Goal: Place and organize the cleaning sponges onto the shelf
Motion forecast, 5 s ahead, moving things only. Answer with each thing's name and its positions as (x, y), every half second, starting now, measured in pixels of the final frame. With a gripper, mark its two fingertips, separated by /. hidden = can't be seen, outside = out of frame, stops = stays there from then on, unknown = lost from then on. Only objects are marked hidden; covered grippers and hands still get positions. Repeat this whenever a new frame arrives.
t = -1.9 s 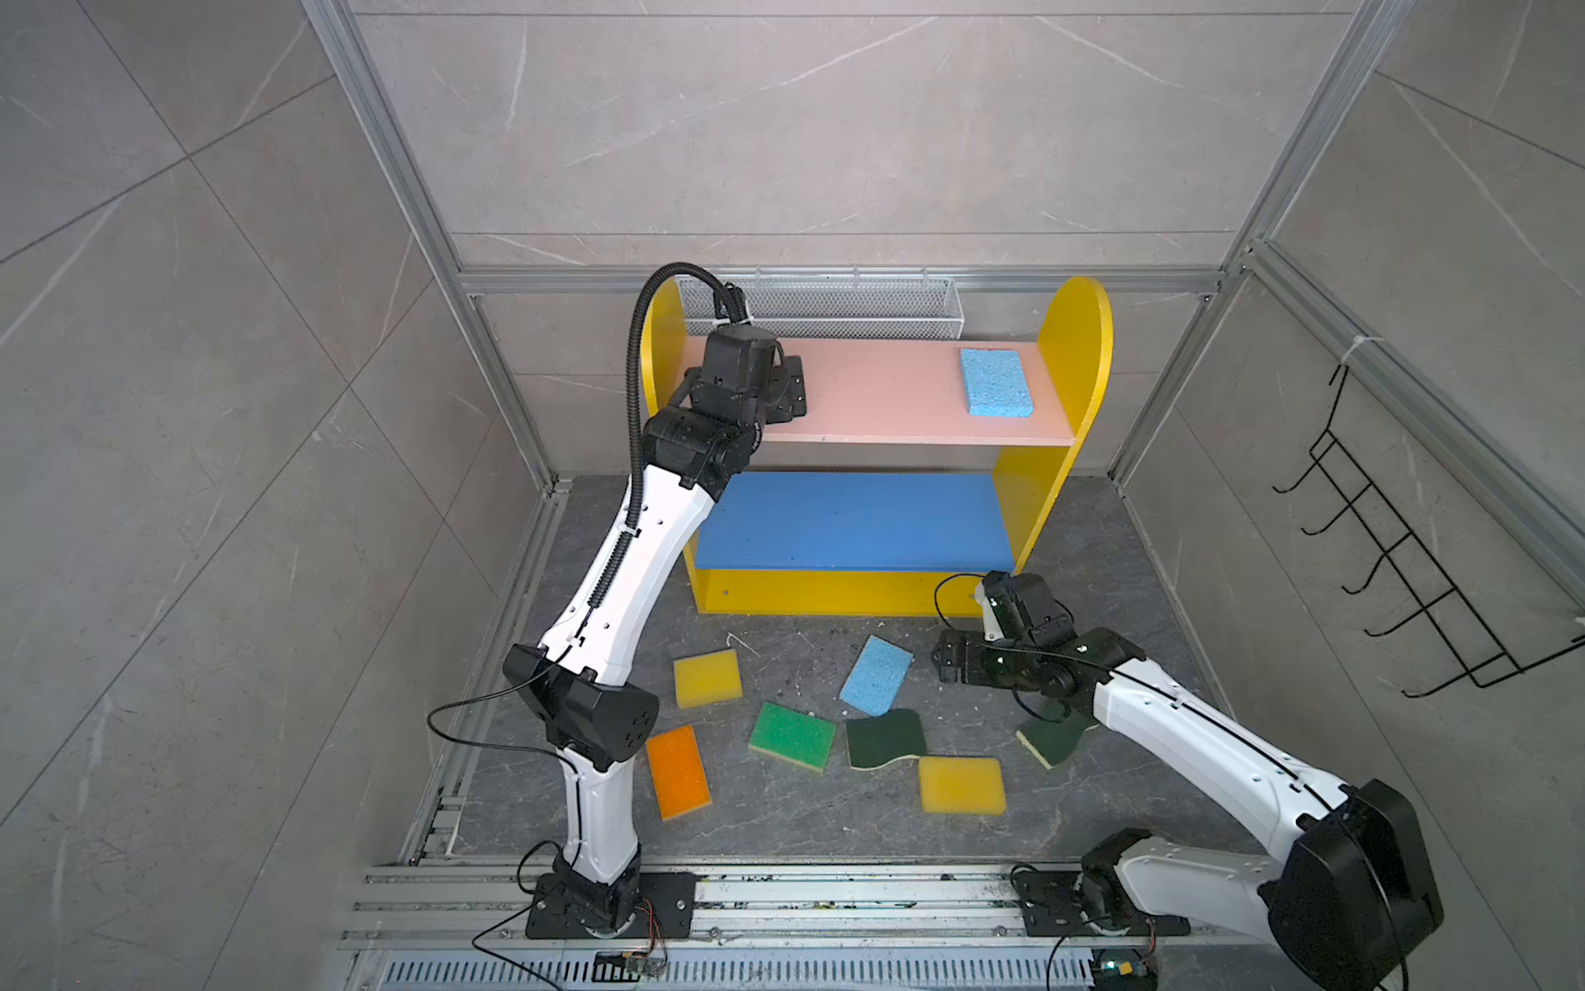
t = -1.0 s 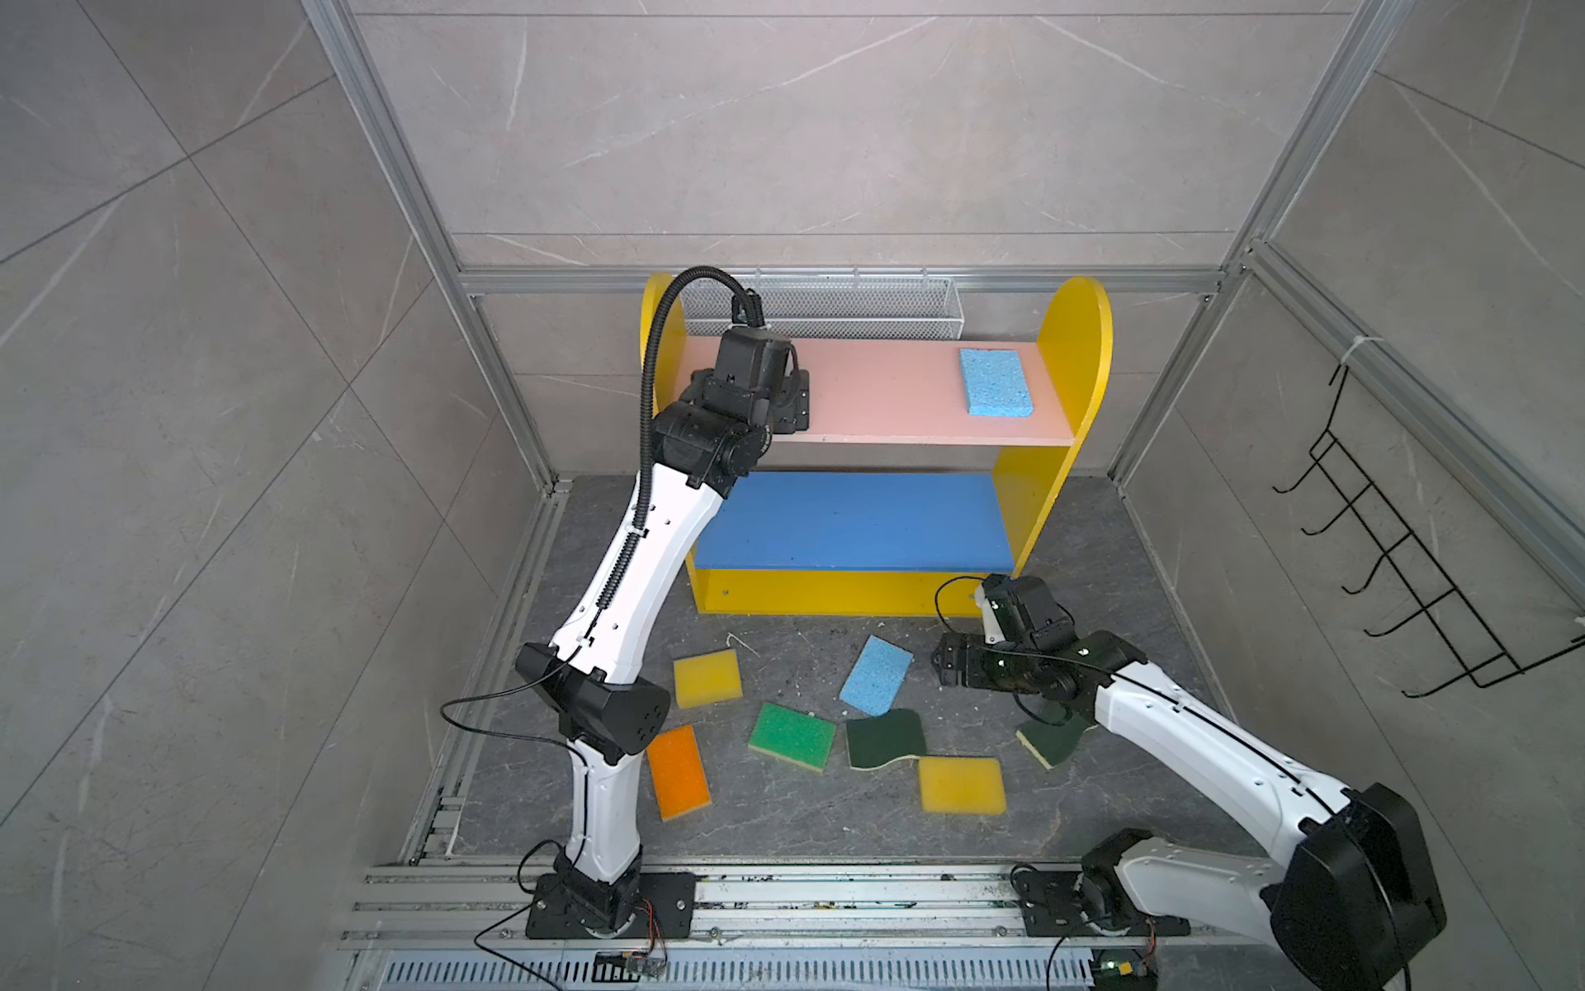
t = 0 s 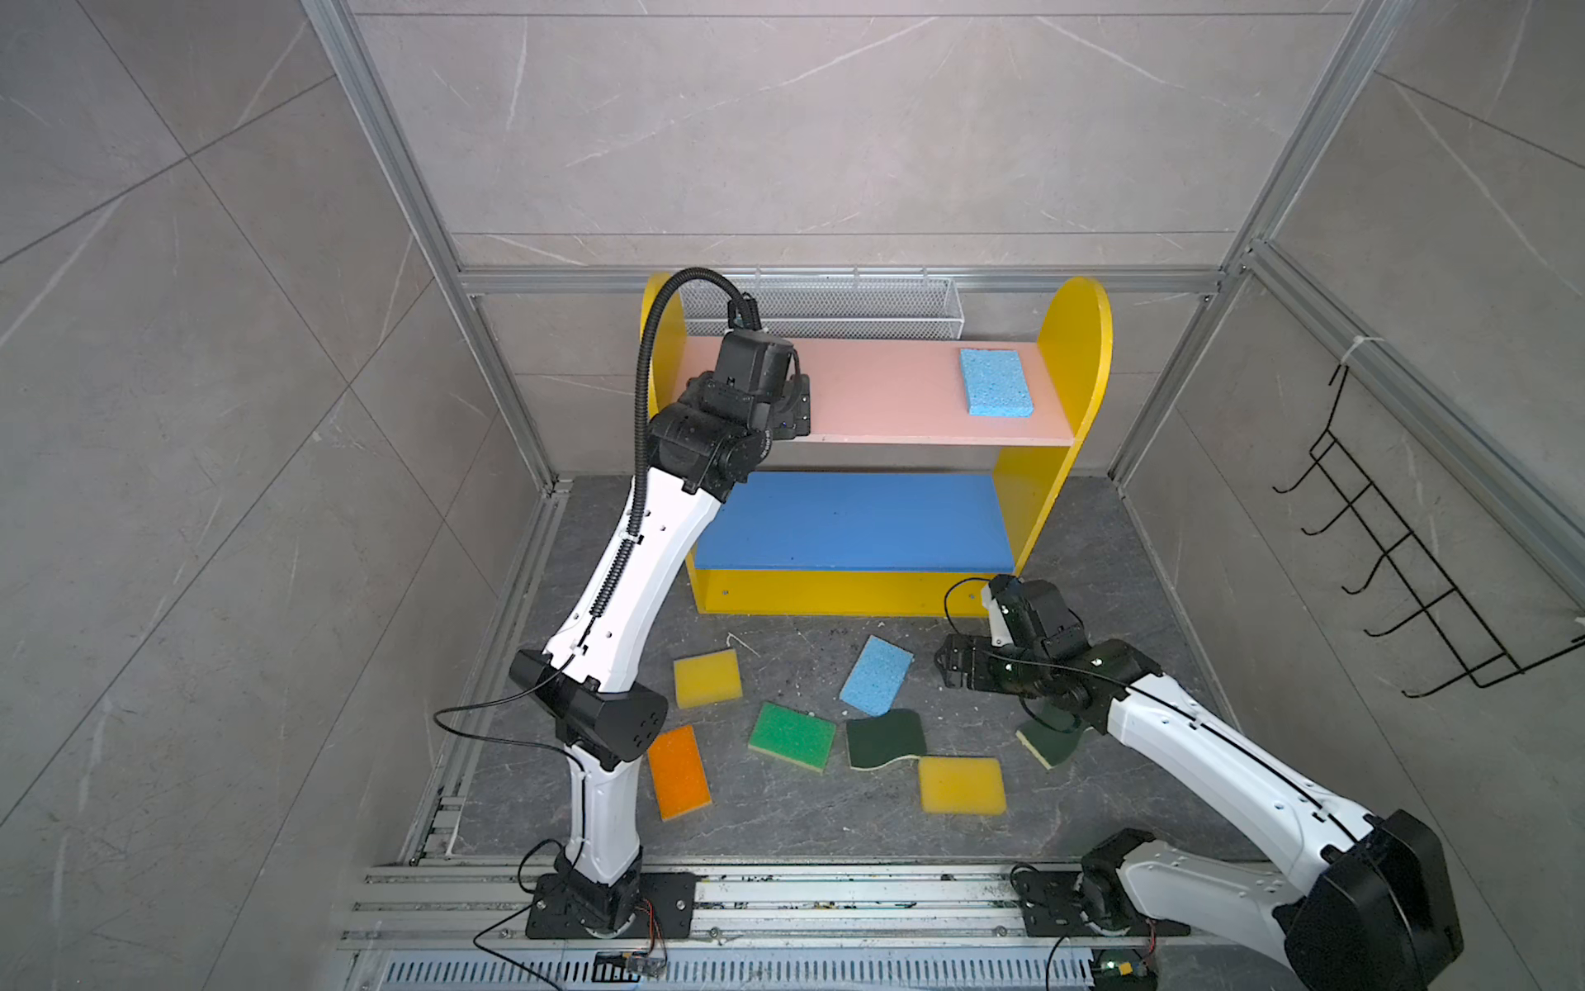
left gripper: (721, 386)/(788, 386) (721, 383)/(790, 383) (720, 382)/(790, 382) (719, 383)/(791, 383) (716, 386)/(792, 386) (711, 401)/(790, 404) (696, 456)/(775, 458) (673, 543)/(746, 547) (673, 609)/(738, 614) (682, 642)/(742, 647) (690, 653)/(747, 659)
right gripper: (941, 686)/(944, 637) (941, 686)/(944, 637) (941, 686)/(944, 637) (941, 686)/(944, 637) (941, 686)/(944, 637) (941, 686)/(944, 637) (941, 689)/(944, 639) (931, 699)/(933, 650) (917, 717)/(917, 667) (882, 713)/(884, 663) (853, 704)/(859, 657)

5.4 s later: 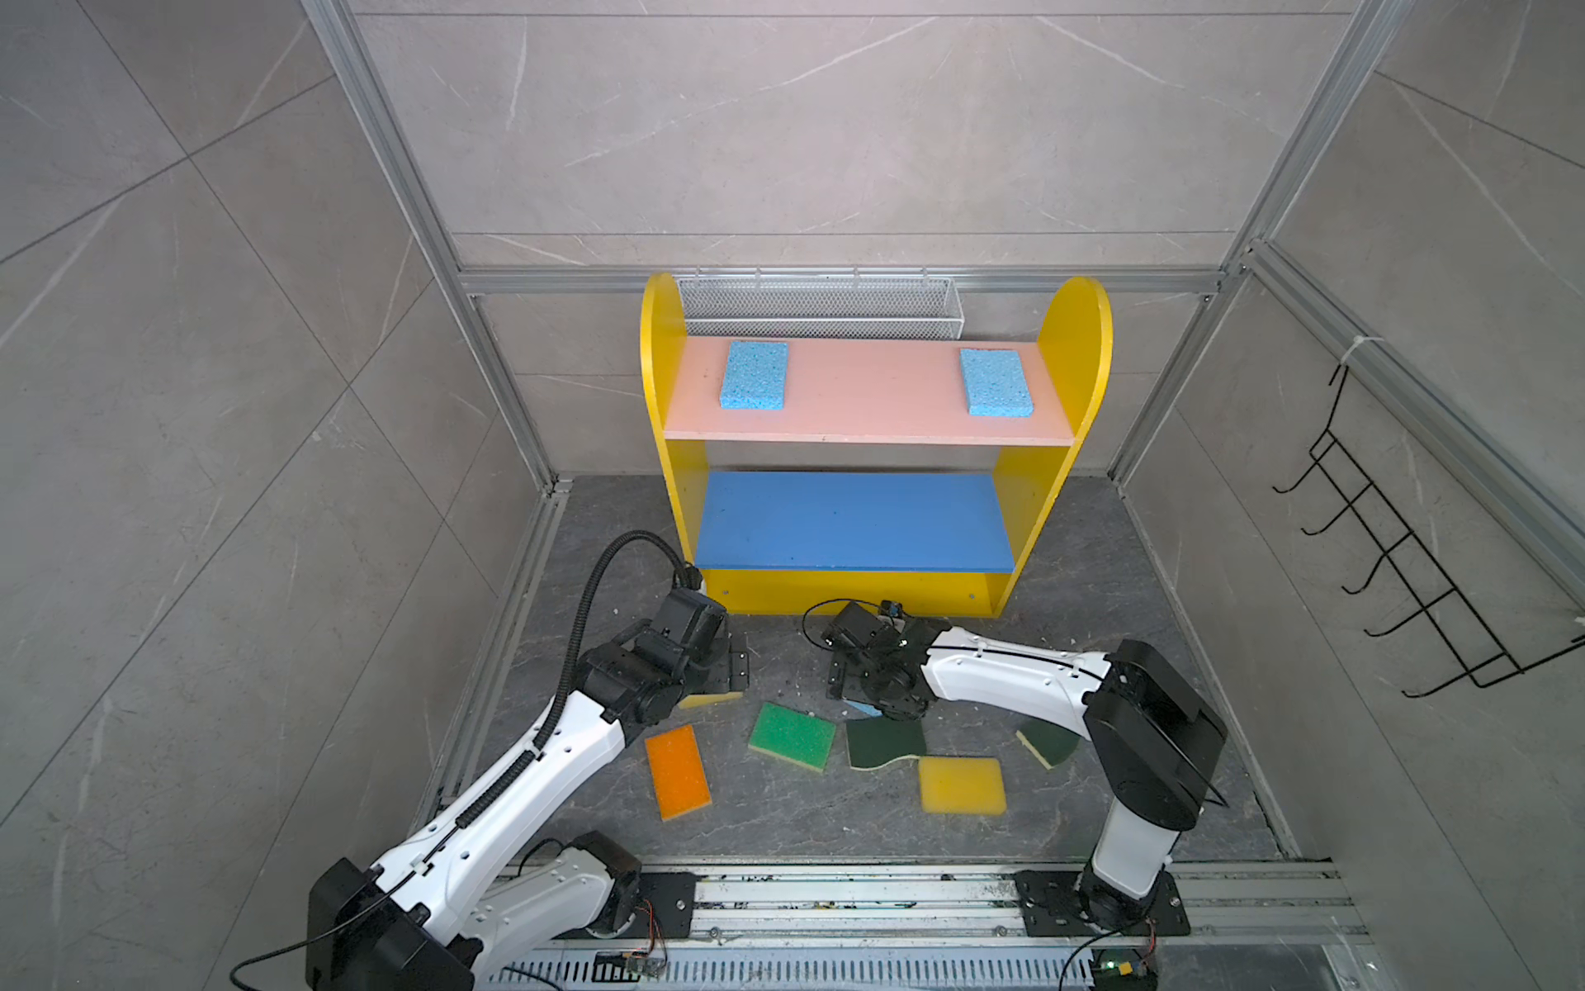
light blue sponge: (869, 684) hidden hidden hidden hidden hidden (820, 674) stops

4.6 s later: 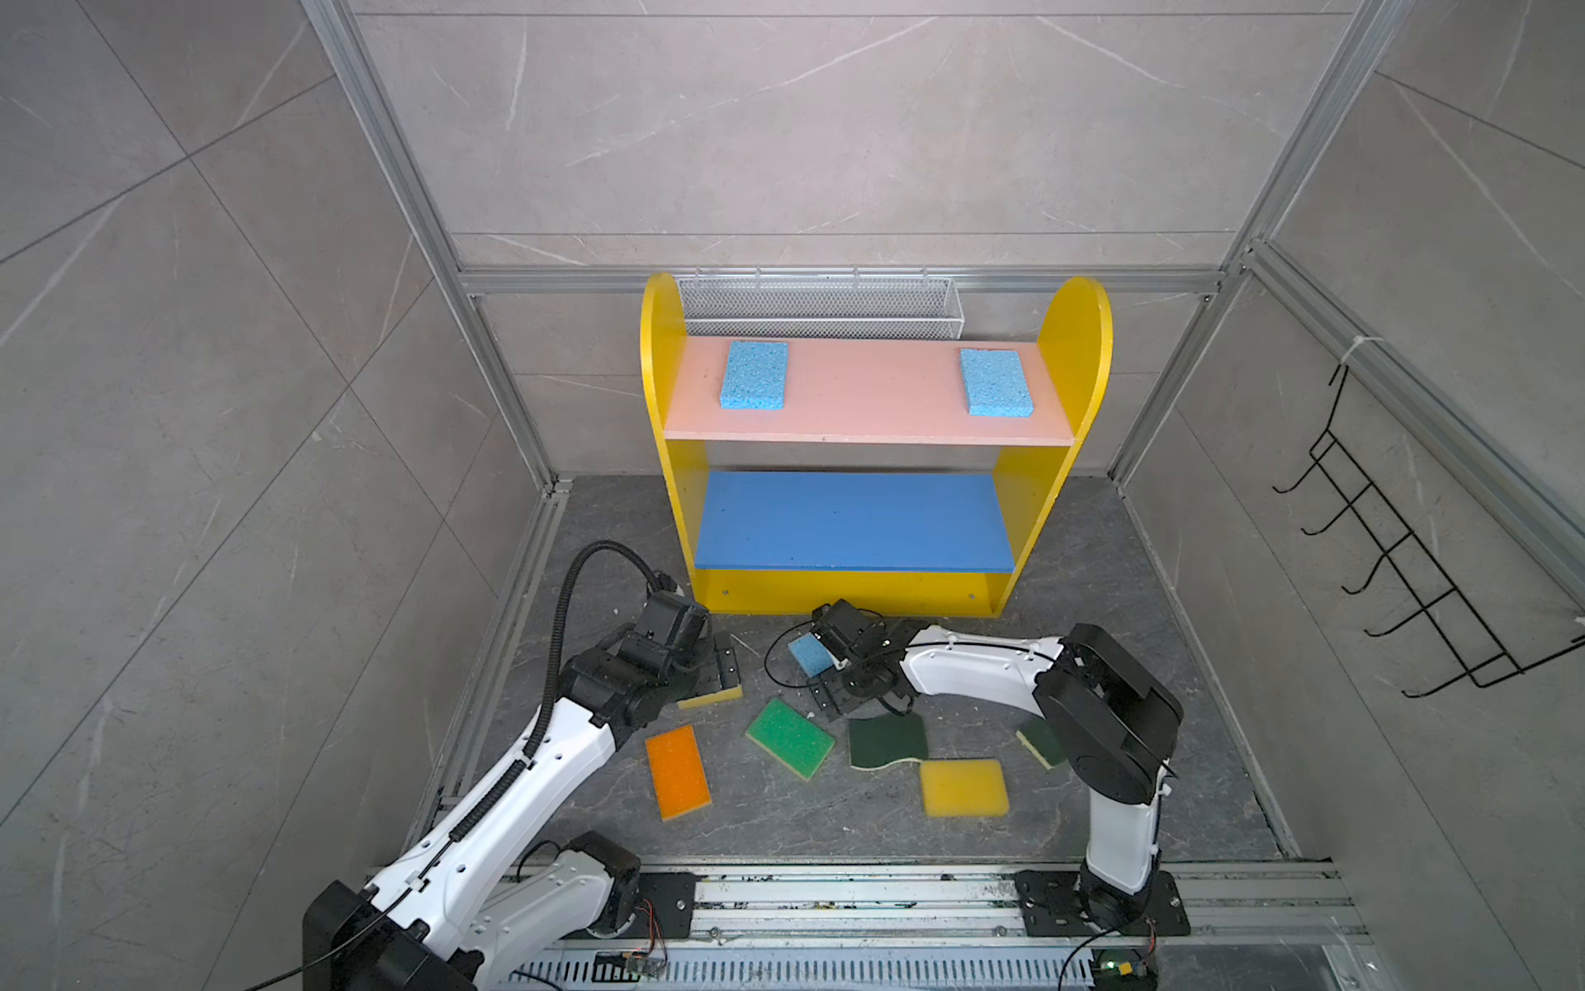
light blue sponge: (820, 661) (820, 661) (820, 664) (830, 655) (833, 617) (826, 537) (822, 431) (844, 358) (857, 354) stops
right gripper: (812, 691)/(847, 659) (812, 689)/(847, 659) (812, 691)/(847, 661) (821, 681)/(859, 653) (821, 647)/(866, 618) (813, 576)/(865, 547) (810, 476)/(868, 448) (824, 399)/(885, 381) (834, 385)/(893, 377) stops

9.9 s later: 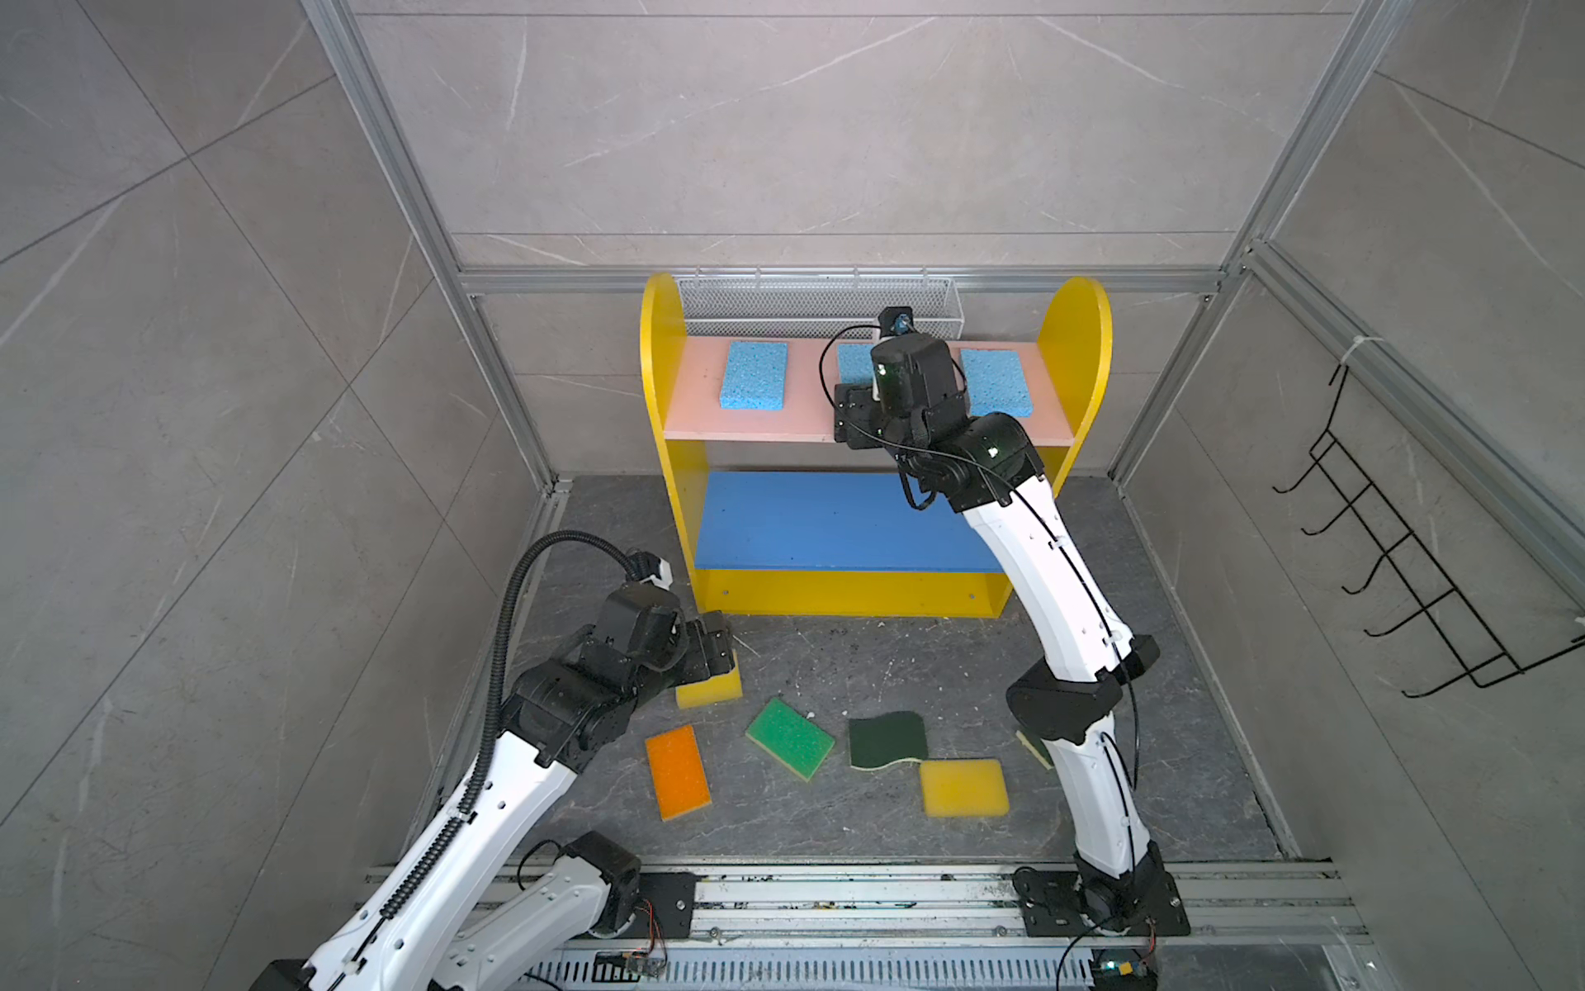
left gripper: (671, 639)/(736, 639) (669, 639)/(733, 639) (667, 647)/(731, 649) (665, 656)/(728, 659) (664, 664)/(726, 669) (664, 709)/(724, 712) (665, 742)/(723, 738) (667, 770)/(723, 758) (674, 768)/(728, 753) (681, 758)/(733, 741) (701, 751)/(753, 736)
right gripper: (832, 394)/(906, 394) (830, 396)/(906, 396) (858, 456)/(930, 448) (887, 515)/(953, 499) (916, 575)/(976, 550) (923, 659)/(965, 628) (931, 672)/(958, 634) (939, 666)/(951, 622) stops

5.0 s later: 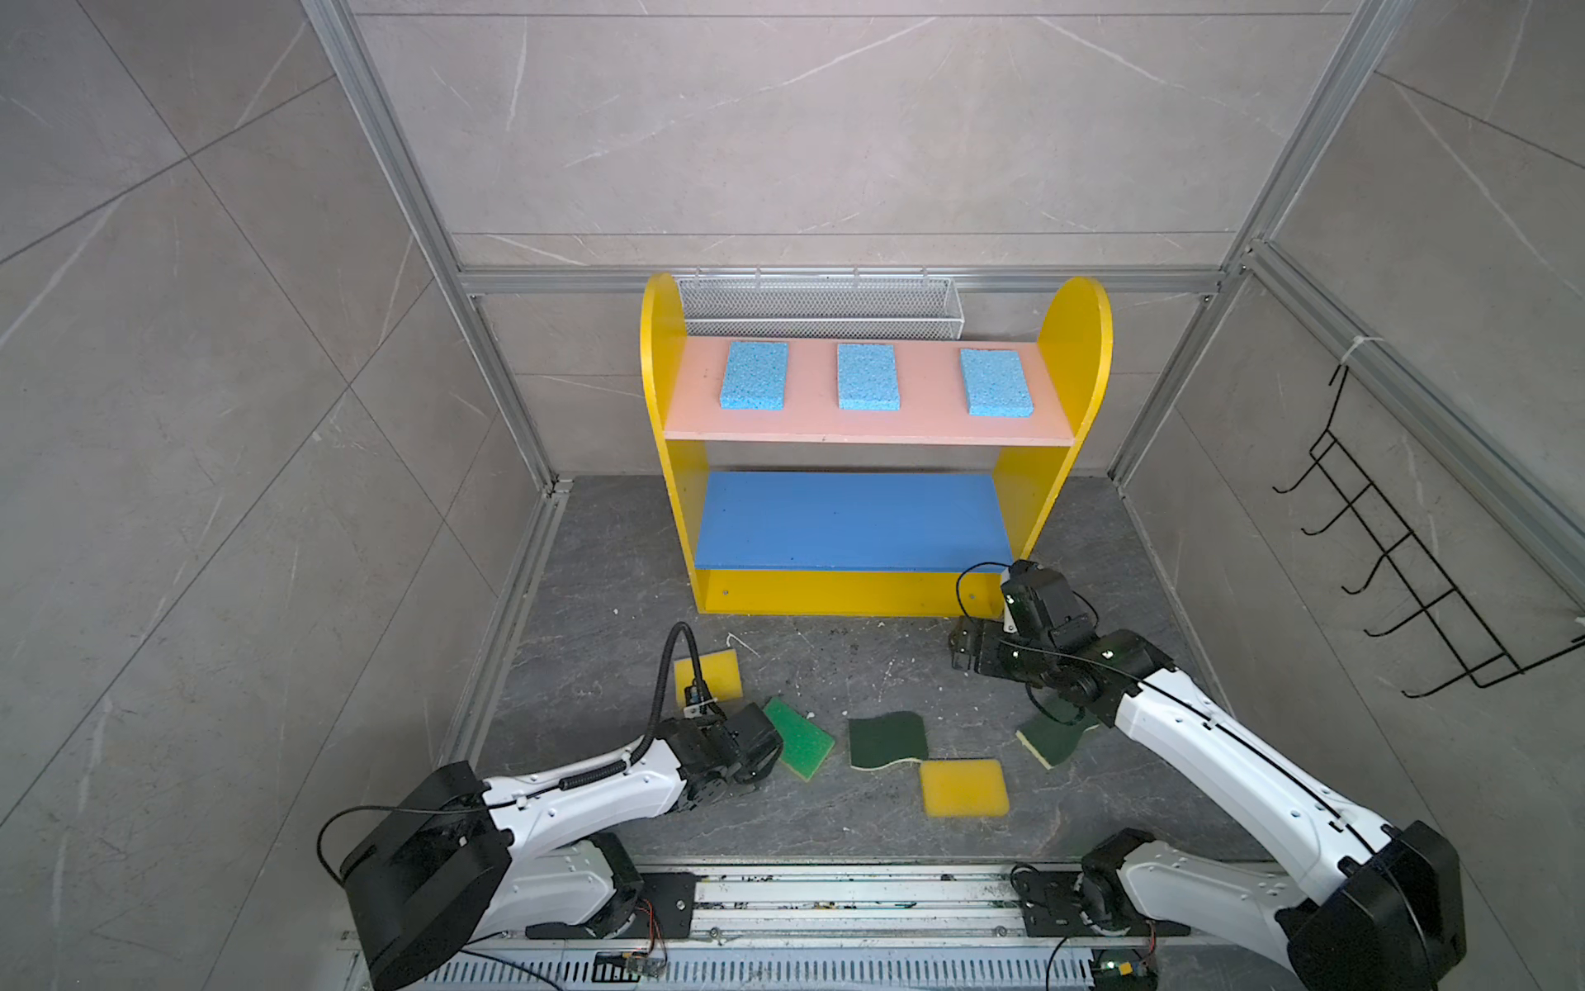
orange sponge: hidden hidden (726, 691) (730, 678) (742, 670) (747, 659) (741, 644) hidden hidden hidden hidden
left gripper: (701, 751)/(753, 736) (697, 751)/(751, 736) (700, 715)/(754, 706) (704, 691)/(758, 687) (715, 681)/(768, 680) (721, 665)/(772, 667) (722, 631)/(771, 636) (731, 610)/(778, 615) stops

